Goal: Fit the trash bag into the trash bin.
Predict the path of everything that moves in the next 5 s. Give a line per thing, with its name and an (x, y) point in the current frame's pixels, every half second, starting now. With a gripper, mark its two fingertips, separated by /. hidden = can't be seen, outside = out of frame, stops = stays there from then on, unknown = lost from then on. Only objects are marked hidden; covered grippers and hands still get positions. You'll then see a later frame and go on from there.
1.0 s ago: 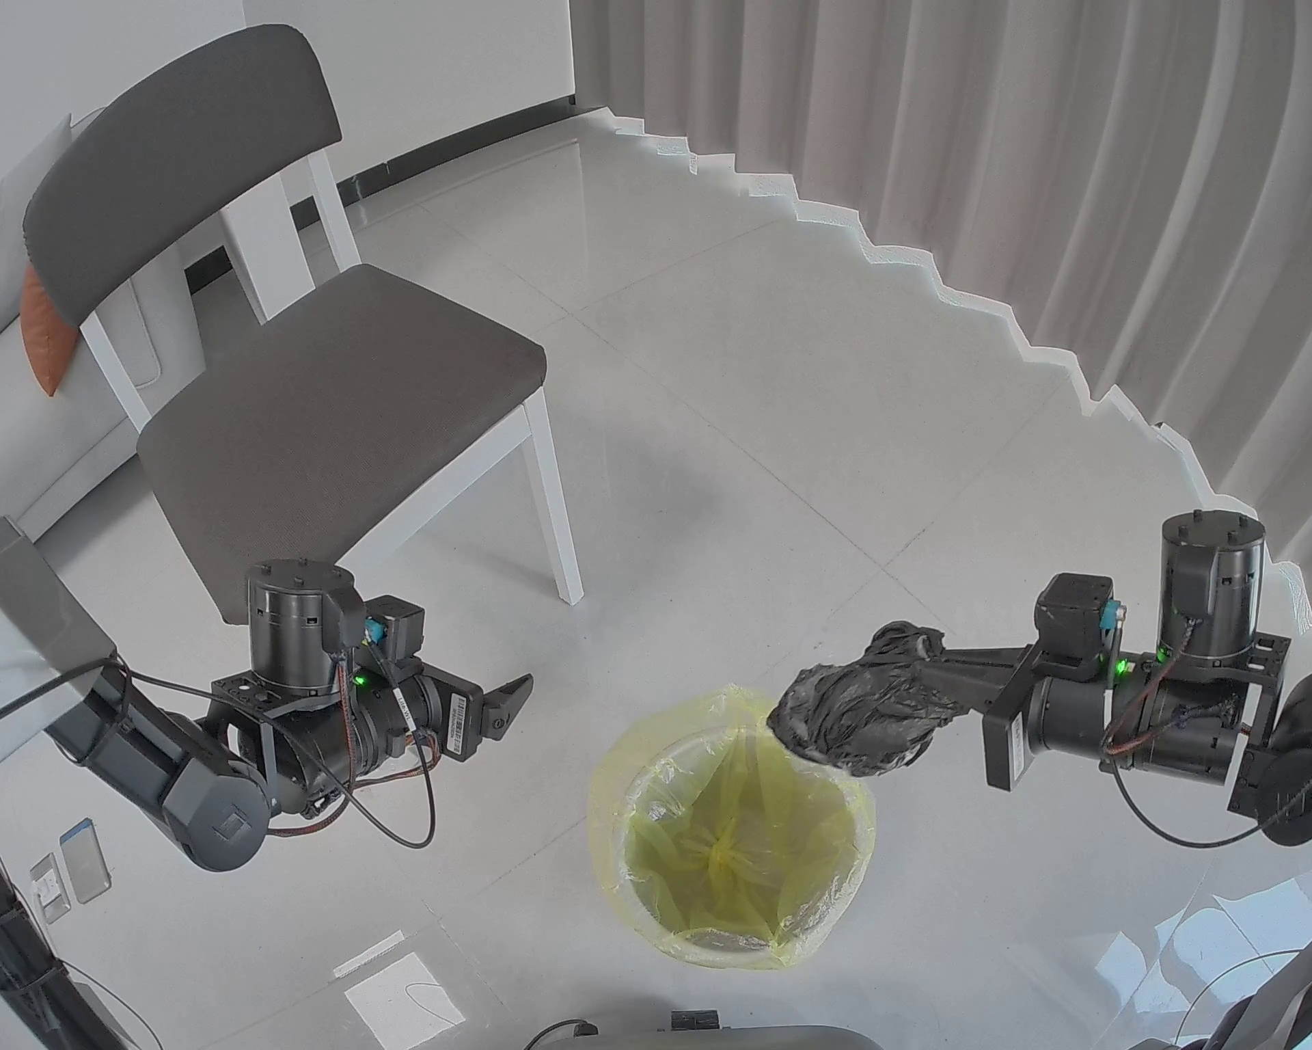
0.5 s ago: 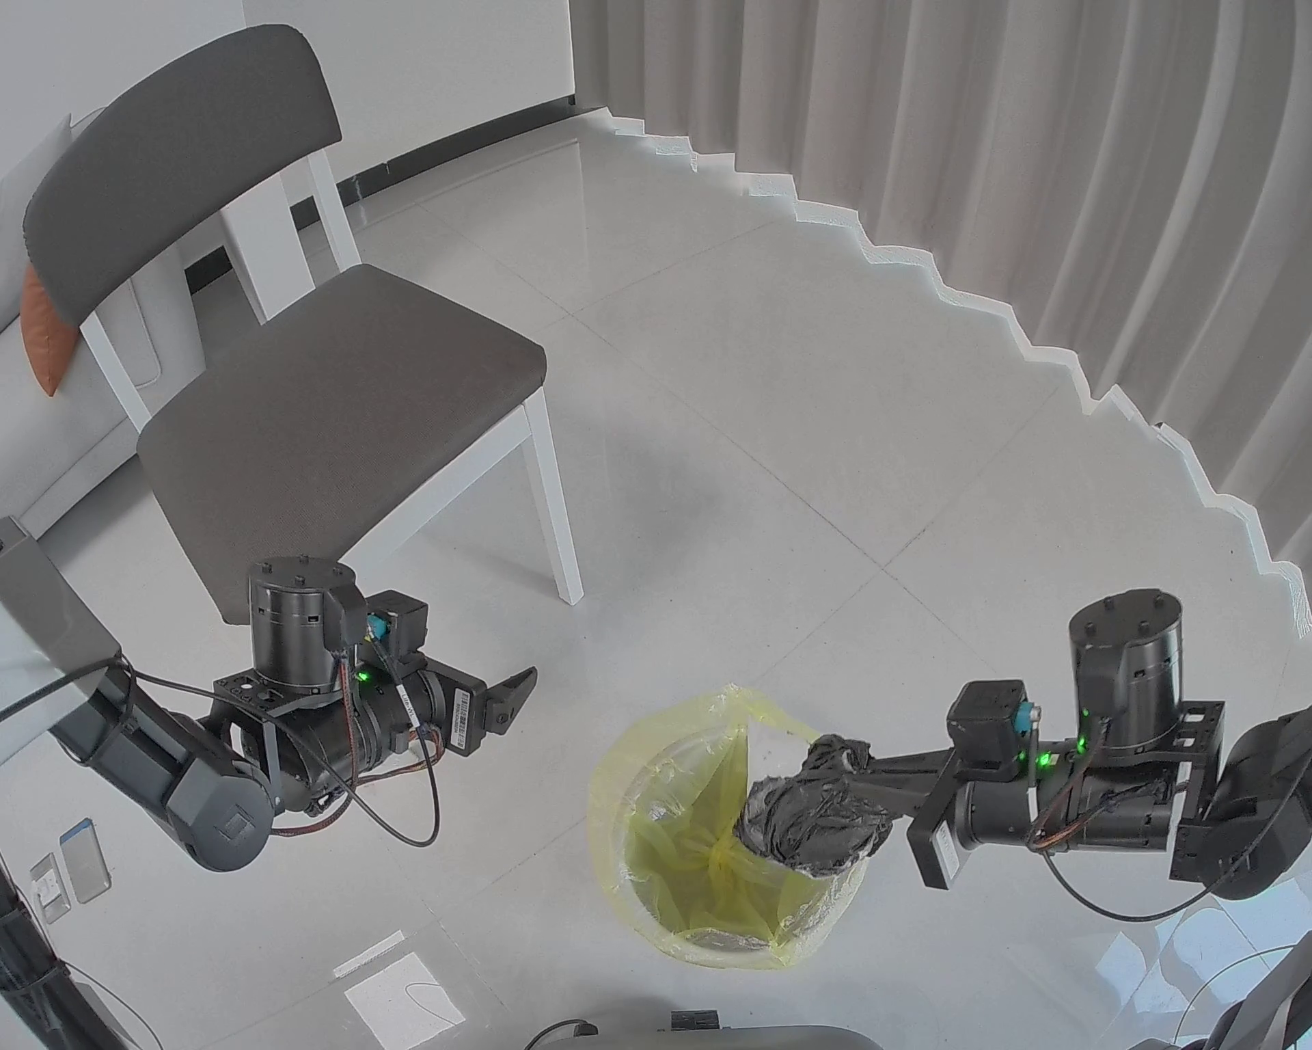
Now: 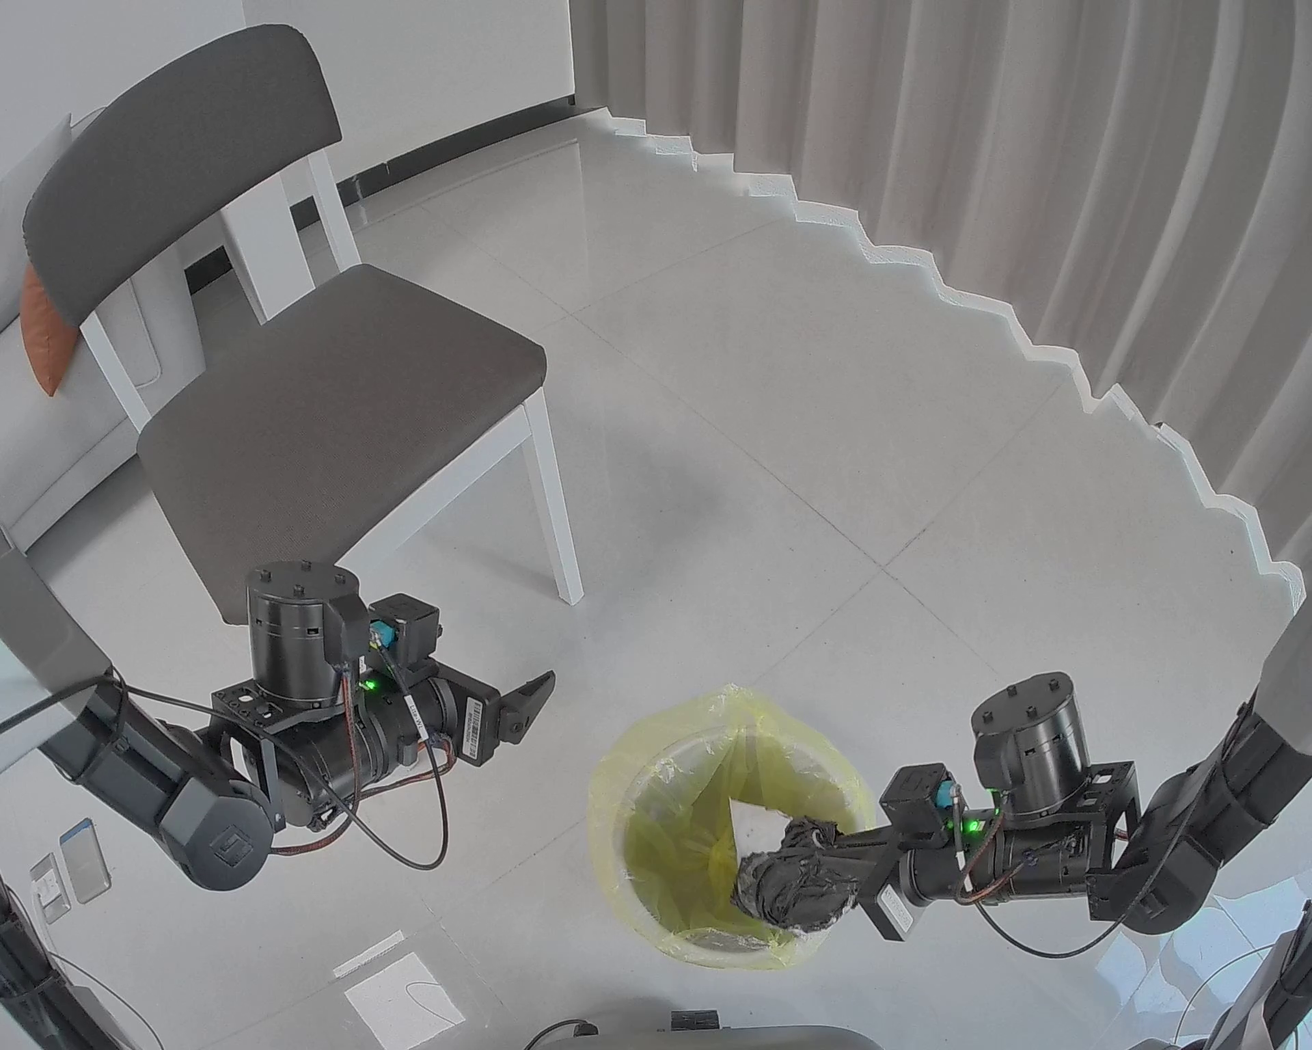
crumpled black plastic bag with white label: (789, 868) (806, 884) (768, 860) (754, 862) (745, 871) (736, 880) stops
robot's left gripper: (443, 636)/(548, 685) (448, 644)/(554, 694) (446, 656)/(552, 707) (444, 669)/(549, 719) (456, 679)/(559, 729) (469, 700)/(570, 750) (468, 733)/(568, 780) (400, 708)/(511, 760) (267, 687)/(382, 730) (102, 737)/(195, 782) (26, 770)/(97, 810)
robot's right gripper: (822, 851)/(826, 847) (840, 876)/(843, 871) (788, 835)/(792, 830) (763, 858)/(766, 854) (725, 885)/(779, 818) (733, 868)/(796, 794) (875, 732)/(962, 682) (1057, 657)/(1143, 623) (1208, 674)/(1278, 644) (1291, 766)/outside outside

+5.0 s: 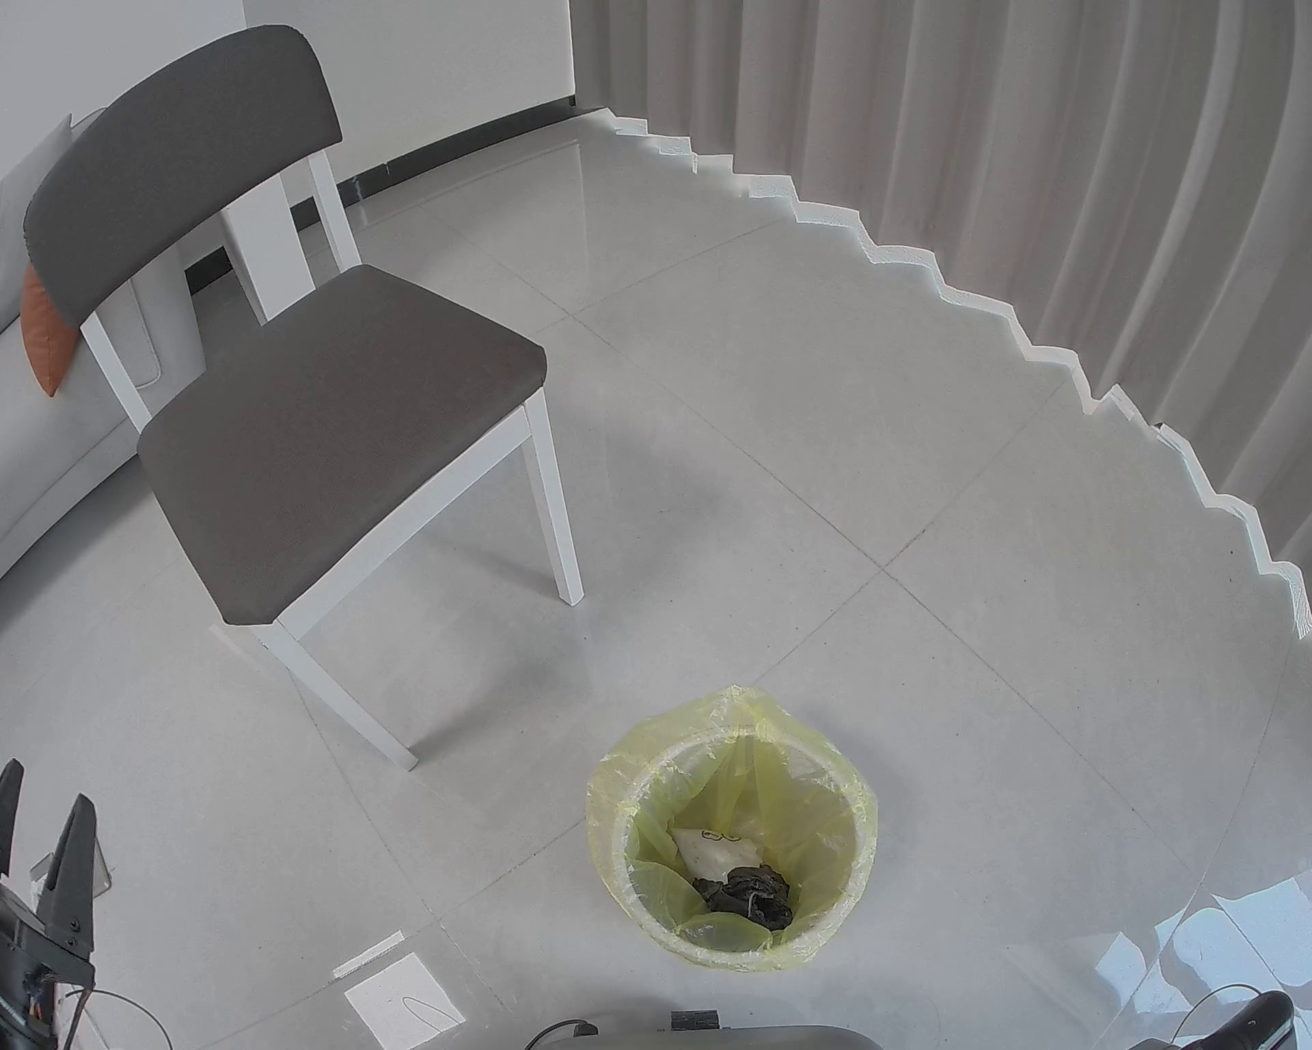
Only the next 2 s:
robot's left gripper: (26, 770)/(97, 810) (4, 821)/(56, 829) (52, 869)/(131, 904) (66, 883)/(157, 927) (62, 880)/(151, 922)
robot's right gripper: outside outside (1292, 833)/outside outside (1278, 839)/outside

